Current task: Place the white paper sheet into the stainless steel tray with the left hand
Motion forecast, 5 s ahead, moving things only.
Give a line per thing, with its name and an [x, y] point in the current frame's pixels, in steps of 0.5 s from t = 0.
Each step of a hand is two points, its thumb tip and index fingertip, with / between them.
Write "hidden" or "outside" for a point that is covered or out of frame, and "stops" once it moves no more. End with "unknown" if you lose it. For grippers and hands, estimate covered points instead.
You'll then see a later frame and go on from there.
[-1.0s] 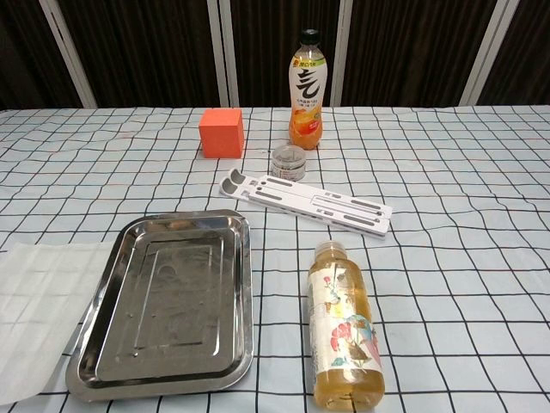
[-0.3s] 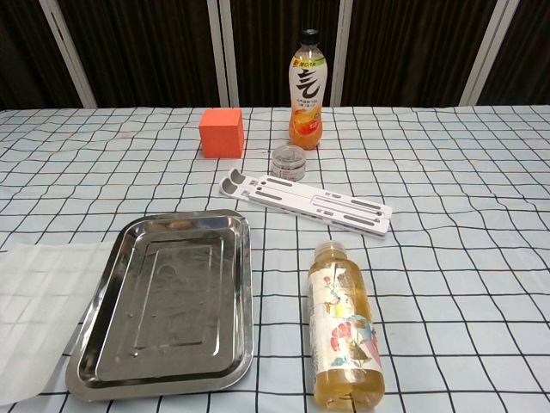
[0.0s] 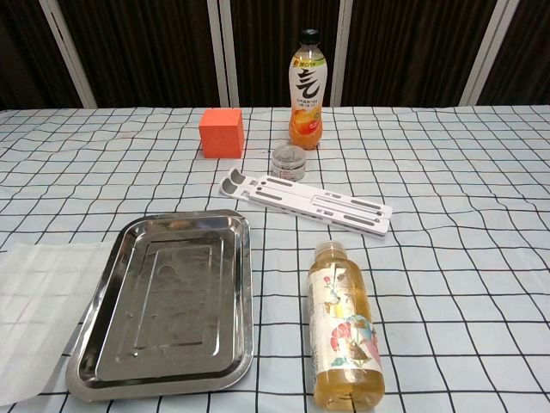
white paper sheet: [34, 313] [34, 313] [34, 313] [39, 305] [40, 304] [41, 266] [95, 211] [181, 248] [168, 296] [167, 303] [173, 295]
left robot hand: outside outside outside outside outside outside [47, 171]/[49, 168] [123, 229]/[128, 224] [88, 317]/[96, 312] [91, 329]/[98, 324] [102, 328]/[111, 321]

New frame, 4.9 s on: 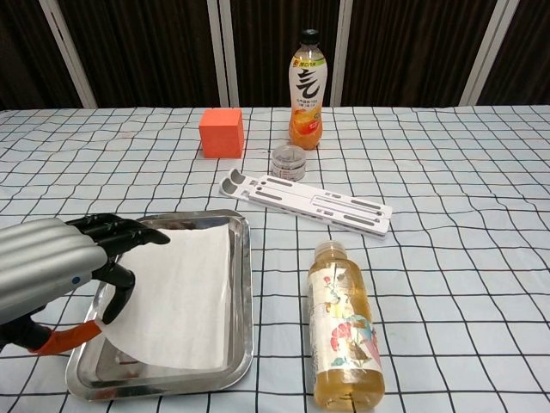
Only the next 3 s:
left robot hand: [100, 326]/[106, 321] [113, 336]/[132, 320] [75, 359]/[162, 261] [58, 329]/[137, 274] [78, 330]/[149, 292] [93, 333]/[160, 300] [99, 325]/[164, 291]

